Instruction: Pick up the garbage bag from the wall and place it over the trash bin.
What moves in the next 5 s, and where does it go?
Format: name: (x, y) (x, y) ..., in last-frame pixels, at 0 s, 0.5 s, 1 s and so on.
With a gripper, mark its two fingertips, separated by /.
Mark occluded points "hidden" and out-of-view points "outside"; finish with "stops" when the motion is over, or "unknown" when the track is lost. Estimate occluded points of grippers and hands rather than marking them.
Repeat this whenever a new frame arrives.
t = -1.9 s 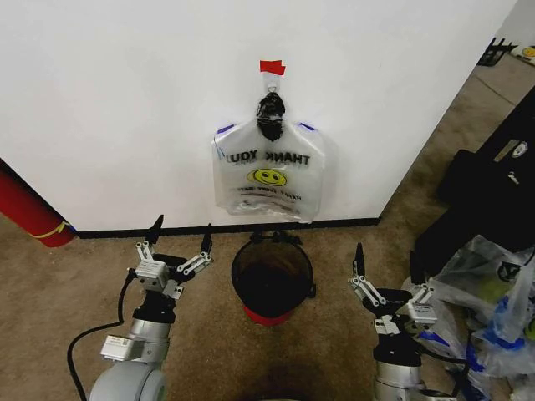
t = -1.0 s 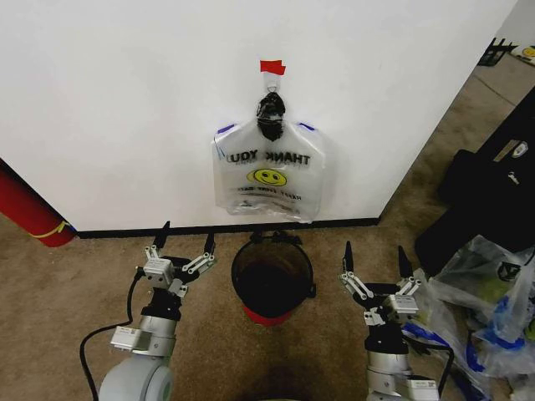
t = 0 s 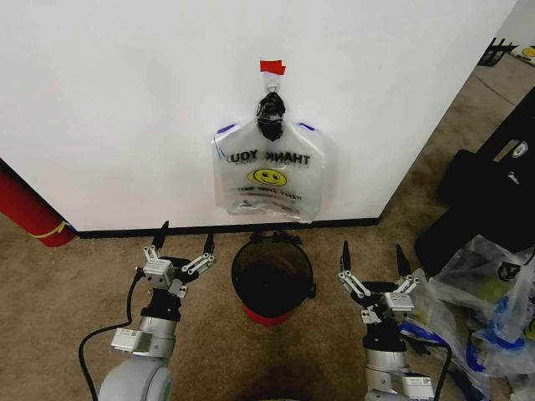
translucent garbage bag with blue handles and smiley print: (269, 167) (269, 167) (269, 167) (269, 167) (269, 167) (269, 167) (269, 167) (269, 167) (270, 168) (271, 171) (273, 179)
robot's left gripper: (169, 223)/(210, 228) (168, 223)/(209, 228) (169, 223)/(210, 228) (170, 227)/(211, 233) (176, 234)/(216, 241) (177, 239)/(216, 246) (176, 238)/(215, 245) (178, 239)/(216, 245) stops
robot's right gripper: (395, 246)/(349, 245) (393, 247)/(348, 244) (392, 247)/(347, 244) (363, 220)/(325, 220) (318, 173)/(290, 168) (293, 147)/(269, 140) (279, 135)/(264, 131) (272, 131)/(266, 130) (267, 139)/(267, 139) (265, 185)/(265, 185) (275, 223)/(275, 223)

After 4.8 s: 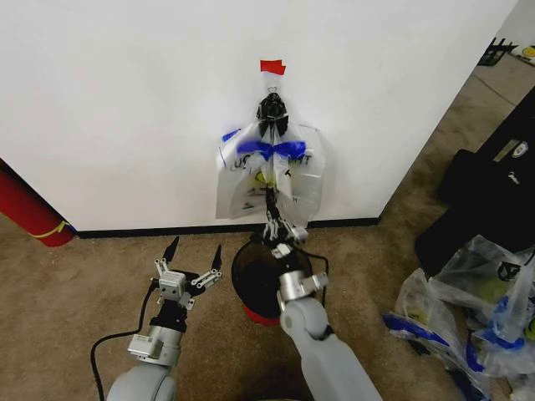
translucent garbage bag with blue handles and smiley print: (273, 174) (275, 188) (279, 201) (277, 228) (274, 246) (274, 247) stops
robot's right gripper: (270, 206)/(270, 206) (283, 251)/(283, 251) (291, 282)/(291, 282) (300, 299)/(300, 299) (300, 278)/(300, 279) (301, 284)/(301, 284) (305, 287)/(304, 287) (323, 314)/(317, 326) (317, 259)/(294, 281) (284, 256)/(279, 290) (291, 255)/(289, 276)

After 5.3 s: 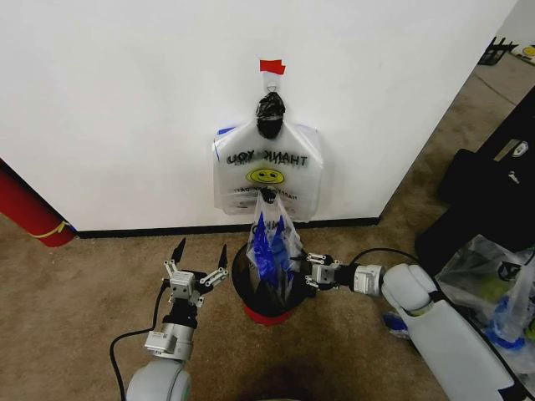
translucent garbage bag with blue handles and smiley print: (273, 251) (273, 249) (283, 239) (289, 246) (288, 249) (287, 251) (284, 250) (281, 247) (278, 255) (275, 275) (271, 289)
robot's left gripper: (186, 240)/(223, 245) (185, 240)/(223, 246) (226, 244)/(261, 254) (259, 258)/(289, 265) (245, 257)/(269, 261) (251, 262)/(258, 262) (233, 236)/(233, 236) (214, 225)/(214, 225) (215, 268)/(216, 268) (211, 291)/(211, 291) (209, 296)/(209, 297)
robot's right gripper: (294, 261)/(292, 272) (296, 260)/(296, 260) (321, 229)/(321, 229) (323, 264)/(323, 264) (318, 268)/(318, 269) (316, 269)/(316, 269) (328, 256)/(328, 256) (348, 252)/(348, 252) (338, 283)/(338, 284) (336, 313)/(336, 313) (333, 311)/(333, 311)

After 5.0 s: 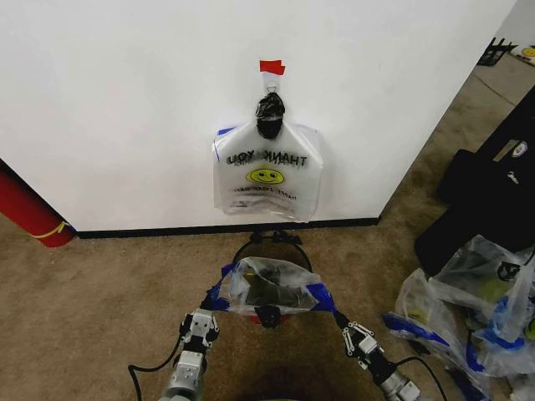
robot's left gripper: (209, 296)/(209, 297) (215, 296)/(215, 296) (213, 291)/(213, 291) (213, 306)/(213, 306) (202, 310)/(219, 317) (194, 245)/(227, 258) (228, 218)/(253, 233) (244, 219)/(265, 236) (256, 230)/(271, 247) (258, 239)/(263, 245) (237, 242)/(238, 243)
robot's right gripper: (333, 311)/(333, 311) (335, 304)/(335, 304) (333, 291)/(333, 291) (330, 289)/(330, 289) (350, 313)/(345, 320) (390, 242)/(362, 260) (409, 234)/(362, 253) (416, 237)/(368, 255) (414, 246)/(366, 263) (409, 246)/(362, 263) (401, 244)/(355, 260)

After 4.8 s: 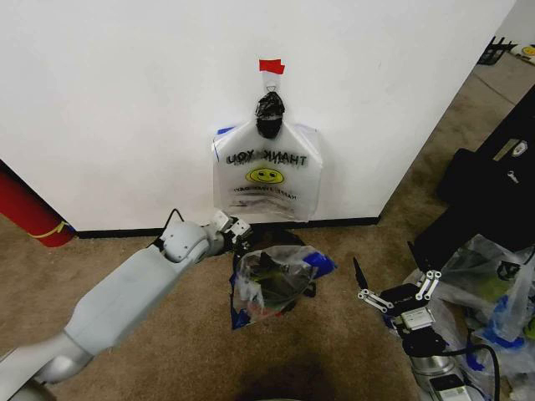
translucent garbage bag with blue handles and smiley print: (276, 282) (271, 283) (266, 284) (265, 284) (272, 285) (277, 286) (277, 286) (278, 286) (277, 286) (272, 284) (269, 283)
black mesh trash bin with red base: (270, 273) (261, 275) (252, 277) (249, 279) (255, 282) (259, 285) stops
robot's left gripper: (251, 241)/(252, 242) (220, 261)/(220, 261) (223, 288)/(223, 288) (218, 291)/(218, 291) (222, 294)/(225, 293) (199, 271)/(219, 264) (236, 254)/(268, 272) (251, 256)/(277, 280) (256, 260)/(269, 272) (241, 266)/(242, 266) (233, 269)/(234, 269)
robot's right gripper: (405, 245)/(358, 261) (392, 244)/(348, 261) (388, 243)/(345, 260) (394, 243)/(350, 260) (391, 243)/(347, 260) (389, 245)/(347, 261) (386, 246)/(345, 261) (376, 253)/(337, 269) (372, 251)/(334, 269) (363, 256)/(327, 273) (342, 265)/(313, 282)

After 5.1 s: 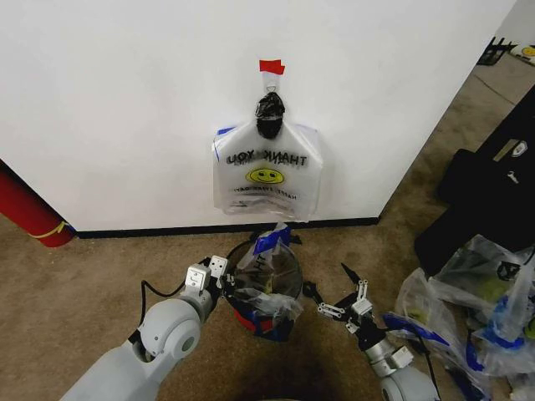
translucent garbage bag with blue handles and smiley print: (268, 283) (267, 282) (267, 282) (267, 284) (270, 287) (277, 281) (284, 274) (291, 267) (287, 262) (279, 262) (277, 261)
black mesh trash bin with red base: (262, 285) (262, 284) (261, 282) (262, 285) (263, 290) (275, 280) (287, 271) (298, 261) (294, 258) (288, 258) (286, 259)
robot's left gripper: (233, 269)/(234, 269) (236, 262)/(236, 262) (235, 258)/(235, 258) (235, 262)/(235, 262) (239, 265)/(239, 265) (239, 261)/(240, 261) (224, 259)/(224, 259) (214, 257)/(227, 261) (238, 297)/(271, 299) (244, 292)/(275, 290) (253, 292)/(266, 292)
robot's right gripper: (340, 266)/(312, 283) (320, 259)/(296, 272) (294, 255)/(276, 259) (290, 266)/(285, 267) (292, 270)/(292, 270) (311, 265)/(311, 265) (333, 257)/(333, 257) (338, 247)/(337, 247) (332, 247)/(332, 247) (323, 248)/(323, 248) (323, 247)/(323, 247)

